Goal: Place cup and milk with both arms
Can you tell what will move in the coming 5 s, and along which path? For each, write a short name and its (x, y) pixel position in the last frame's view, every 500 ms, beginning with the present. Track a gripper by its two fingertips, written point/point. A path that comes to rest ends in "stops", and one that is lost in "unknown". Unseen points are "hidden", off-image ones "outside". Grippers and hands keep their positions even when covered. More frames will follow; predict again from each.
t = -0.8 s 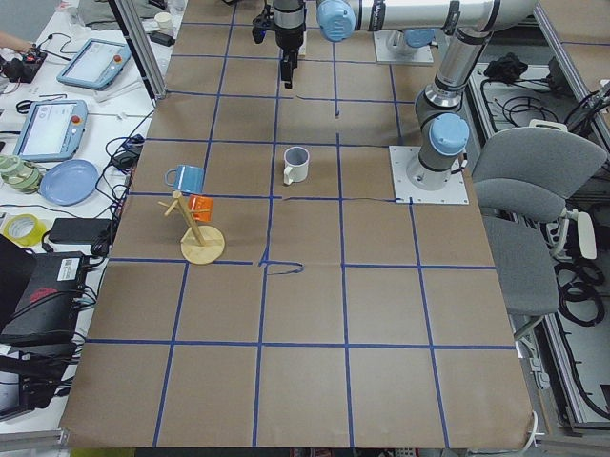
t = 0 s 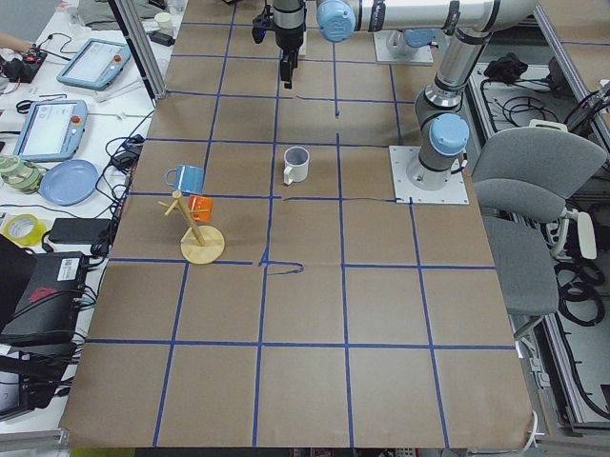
white mug: (296, 165) (296, 165) (296, 165) (296, 165) (296, 165) (296, 165) (296, 165) (296, 165) (287, 155) (268, 137) (250, 119)
milk carton: (296, 30) (296, 30) (296, 30) (296, 30) (296, 30) (296, 30) (296, 30) (296, 30) (295, 28) (292, 23) (289, 19)
left gripper: (288, 89)/(285, 82) (288, 89)/(285, 82) (288, 89)/(285, 83) (287, 103)/(284, 97) (284, 131)/(282, 124) (289, 154)/(287, 146) (300, 173)/(296, 164) (300, 178)/(297, 170) (289, 169)/(288, 161) (271, 147)/(269, 140) (253, 125)/(252, 119)

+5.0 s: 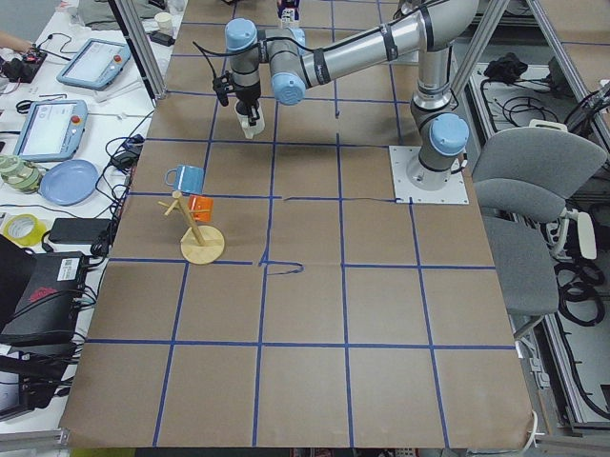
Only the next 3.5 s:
white mug: (250, 119) (251, 103) (252, 88) (258, 87) stops
milk carton: (289, 19) (284, 26) (279, 33) hidden hidden hidden hidden (261, 49)
left gripper: (253, 126)/(252, 120) (253, 109)/(252, 104) (253, 94)/(252, 89) (258, 93)/(257, 88) (261, 96)/(260, 90) (258, 95)/(257, 89) (255, 94)/(254, 87) (253, 93)/(252, 86)
right gripper: (287, 4)/(288, 0) (282, 11)/(283, 6) (278, 18)/(279, 12) (270, 27)/(271, 22) (265, 34)/(266, 28) (262, 33)/(263, 27) (260, 30)/(261, 24) (259, 29)/(260, 22)

